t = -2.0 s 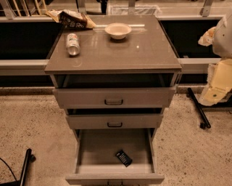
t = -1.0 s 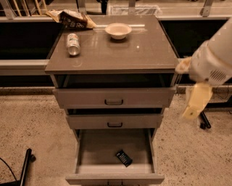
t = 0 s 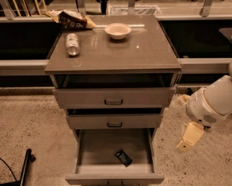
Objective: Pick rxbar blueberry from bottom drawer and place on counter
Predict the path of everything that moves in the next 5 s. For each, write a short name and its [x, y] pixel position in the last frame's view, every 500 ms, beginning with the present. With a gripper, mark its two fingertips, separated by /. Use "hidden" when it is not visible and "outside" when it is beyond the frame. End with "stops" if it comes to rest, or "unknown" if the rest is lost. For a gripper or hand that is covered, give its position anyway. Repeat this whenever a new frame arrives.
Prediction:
robot gripper: [178, 149]/[176, 101] [161, 151]/[163, 110] [146, 158]/[152, 121] [137, 161]/[145, 125] [133, 161]/[141, 126] [128, 164]/[139, 131] [130, 159]/[142, 130] [132, 153]/[145, 125] [130, 159]/[140, 130] [131, 162]/[137, 133] [130, 164]/[135, 135]

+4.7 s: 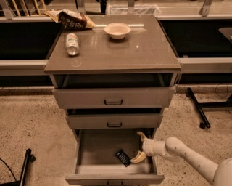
robot gripper: [131, 161]/[137, 132] [129, 166]/[134, 137] [127, 169]/[132, 140] [125, 169]/[132, 142] [125, 167]/[132, 144] [124, 167]/[130, 148] [123, 167]/[129, 150] [122, 167]/[127, 152] [122, 166]/[126, 153] [122, 165]/[125, 154] [122, 164]/[125, 155]

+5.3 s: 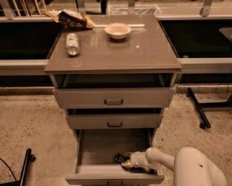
dark blue rxbar blueberry bar: [123, 160] [122, 160] [121, 154] [122, 148] [125, 142] [126, 139] [128, 130] [136, 110] [142, 88] [135, 68] [131, 51]
robot gripper: [121, 164]/[124, 155] [120, 163]/[122, 154] [119, 159]/[120, 149] [121, 153]/[120, 143] [125, 147]/[123, 136] [126, 144]/[123, 133] [128, 135]/[126, 124] [136, 115]/[135, 103] [141, 94]/[140, 82] [135, 74]/[133, 61] [131, 57]/[130, 44]

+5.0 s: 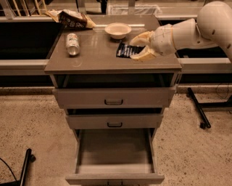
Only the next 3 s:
dark blue rxbar blueberry bar: [131, 51] [136, 47] [138, 48] [139, 52] [140, 56] stops
robot gripper: [131, 57]/[130, 44] [135, 50]/[137, 39] [137, 49]/[142, 38] [138, 52]/[145, 38] [138, 54]/[148, 38] [141, 59]/[157, 29] [146, 57]/[161, 21]

